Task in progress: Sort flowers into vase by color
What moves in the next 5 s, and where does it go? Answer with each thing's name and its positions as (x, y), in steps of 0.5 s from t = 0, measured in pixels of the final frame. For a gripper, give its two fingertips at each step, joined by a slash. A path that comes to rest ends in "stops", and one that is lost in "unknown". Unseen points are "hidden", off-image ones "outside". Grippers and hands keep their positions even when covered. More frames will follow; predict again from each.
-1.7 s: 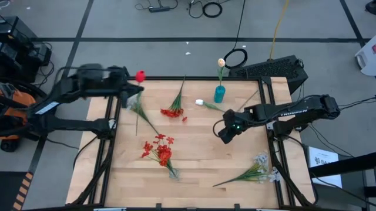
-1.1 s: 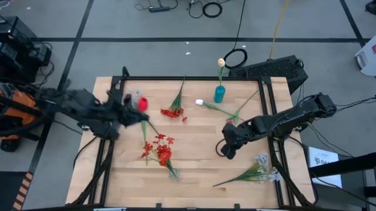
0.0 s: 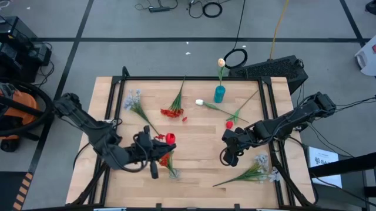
red tulip: (171, 154) (173, 158) (175, 160) (172, 161) (169, 160) (167, 161) (167, 163) (167, 165) (165, 164) (163, 161) (162, 161)
robot's left gripper: (175, 145)/(175, 146) (179, 152)/(179, 152) (180, 156)/(181, 157) (177, 151)/(179, 157) (166, 148)/(165, 157) (165, 158)/(165, 167) (161, 164)/(160, 172) (148, 137)/(148, 144) (139, 104)/(141, 110) (137, 97)/(140, 101) (138, 90)/(141, 93)
robot's right gripper: (226, 152)/(226, 152) (226, 152)/(226, 152) (226, 152)/(226, 152) (226, 152)/(226, 152) (225, 150)/(225, 150) (223, 149)/(223, 149) (223, 149)/(223, 149) (221, 147)/(221, 147) (207, 127)/(207, 127) (208, 115)/(208, 115) (219, 110)/(221, 106)

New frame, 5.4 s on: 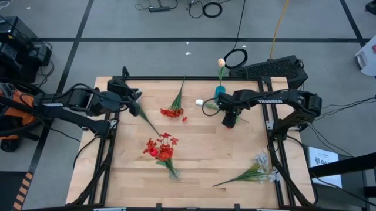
white tulip: (216, 108) (216, 108) (215, 107) (213, 100) (212, 111) (211, 120) (211, 124) (211, 127) (211, 128) (221, 113) (233, 95)
red tulip: (239, 112) (239, 112) (237, 110) (237, 107) (236, 112) (234, 116) (230, 120) (227, 123) stops
robot's left gripper: (138, 89)/(142, 92) (141, 91)/(144, 94) (145, 93)/(148, 97) stops
robot's right gripper: (230, 116)/(232, 112) (228, 118)/(231, 115) (227, 119)/(228, 118) (227, 113)/(227, 113) (226, 118)/(226, 118) (223, 124)/(223, 123) (217, 126)/(217, 125) (212, 131)/(214, 127) (211, 131)/(211, 131) (214, 110)/(214, 110) (231, 101)/(231, 101)

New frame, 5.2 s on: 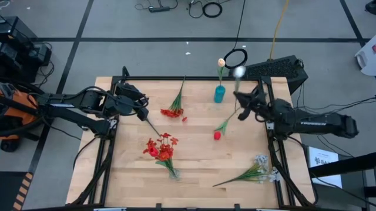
white tulip: (237, 87) (236, 75) (235, 62) (235, 62) (233, 63) (229, 67) (224, 72) (221, 82) (214, 98) (204, 112) (208, 117)
robot's right gripper: (234, 92)/(234, 92) (236, 77)/(236, 77) (230, 66)/(230, 66) (229, 66)/(229, 66) (229, 67)/(229, 67) (225, 70)/(225, 70) (227, 69)/(228, 67) (224, 76)/(224, 76) (212, 99)/(212, 99) (208, 112)/(208, 112) (210, 117)/(210, 117)

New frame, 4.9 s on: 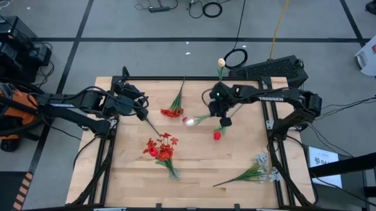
white tulip: (207, 116) (210, 121) (216, 126) (216, 125) (215, 124) (218, 91) (225, 69) (227, 64) (224, 71) (227, 77) (228, 78)
robot's right gripper: (210, 117)/(210, 116) (210, 120)/(210, 119) (214, 120)/(213, 117) (213, 128)/(211, 123) (212, 128)/(211, 126) (204, 104)/(204, 103) (224, 62)/(224, 62) (226, 62)/(226, 62) (222, 71)/(222, 70) (223, 79)/(226, 74) (244, 82)/(247, 77)

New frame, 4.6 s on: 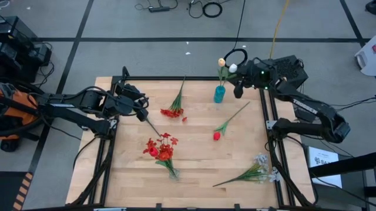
pale blue flower bunch: (138, 109) (138, 109) (138, 109) (138, 109) (138, 109) (138, 109) (138, 109) (138, 109) (145, 109) (152, 60) (152, 56)
robot's left gripper: (145, 94)/(148, 98) (145, 94)/(148, 98) (145, 94)/(148, 98) (145, 94)/(149, 97) (138, 97)/(142, 96) (138, 109)/(142, 108) (146, 121)/(149, 119) (145, 122)/(148, 120) (149, 119)/(150, 119) (156, 82)/(156, 82) (163, 79)/(163, 80)
robot's right gripper: (226, 79)/(229, 73) (247, 86)/(250, 81) (242, 107)/(243, 101) (231, 116)/(231, 109) (230, 114)/(231, 108) (230, 114)/(231, 108) (230, 114)/(231, 108) (229, 114)/(229, 107) (225, 112)/(225, 106) (205, 98)/(208, 93) (181, 93)/(183, 88)

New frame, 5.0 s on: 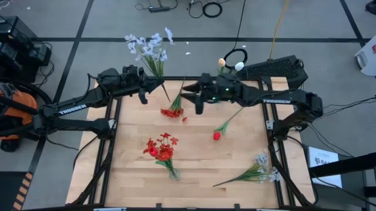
pale blue flower bunch: (152, 56) (154, 64) (162, 60) (169, 55) (177, 50) (240, 52) (241, 67) (230, 68) (230, 72) (227, 77) (220, 76)
robot's left gripper: (163, 79)/(163, 80) (164, 88)/(164, 88) (165, 90)/(164, 91) (165, 89)/(164, 93) (164, 83)/(164, 91) (154, 65)/(157, 72) stops
robot's right gripper: (181, 93)/(183, 88) (162, 97)/(164, 91) (161, 92)/(161, 92) (164, 92)/(164, 92) (186, 74)/(186, 74) (225, 76)/(225, 76) (225, 78)/(225, 78) (220, 80)/(220, 80) (218, 83)/(220, 81) (219, 86)/(222, 83) (221, 86)/(224, 82)

